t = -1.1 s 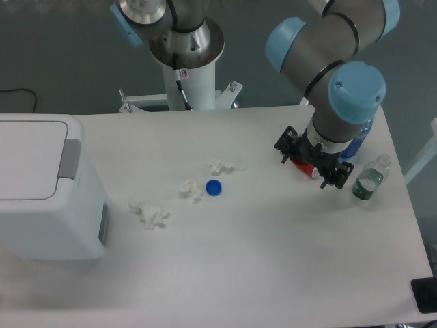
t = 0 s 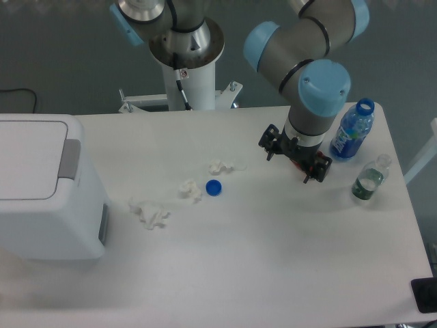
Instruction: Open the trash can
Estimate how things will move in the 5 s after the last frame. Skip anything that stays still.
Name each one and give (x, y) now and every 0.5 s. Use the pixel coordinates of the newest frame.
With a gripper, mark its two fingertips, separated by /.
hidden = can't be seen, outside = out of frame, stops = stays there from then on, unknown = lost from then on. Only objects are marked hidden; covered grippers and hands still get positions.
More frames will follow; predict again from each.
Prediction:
gripper: (304, 179)/(271, 158) (297, 178)/(259, 162) (268, 183)/(229, 174) (229, 178)/(202, 175) (182, 176)/(166, 175) (146, 172)/(134, 172) (127, 161)/(117, 161) (113, 153)/(105, 153) (96, 149)/(89, 149) (92, 152)/(85, 152) (85, 158)/(77, 157)

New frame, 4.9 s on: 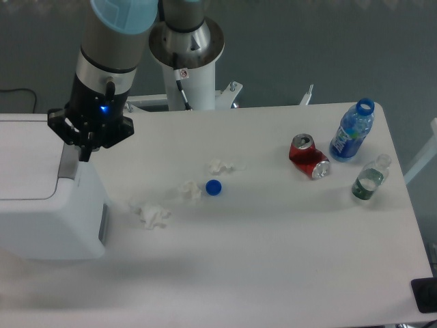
gripper: (89, 158)/(81, 157) (80, 160)/(71, 159) (75, 162)/(67, 161) (75, 163)/(67, 162) (76, 163)/(67, 163) (76, 164)/(68, 163) (76, 163)/(68, 162) (75, 161)/(67, 160) (78, 161)/(67, 160) (140, 166)/(100, 165) (200, 171)/(155, 174)

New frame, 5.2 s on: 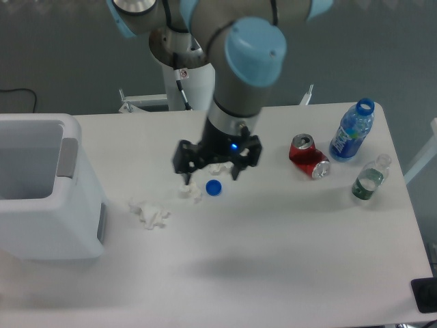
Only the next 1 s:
gripper: (232, 176)/(188, 180) (279, 192)/(237, 184) (306, 202)/(269, 184)

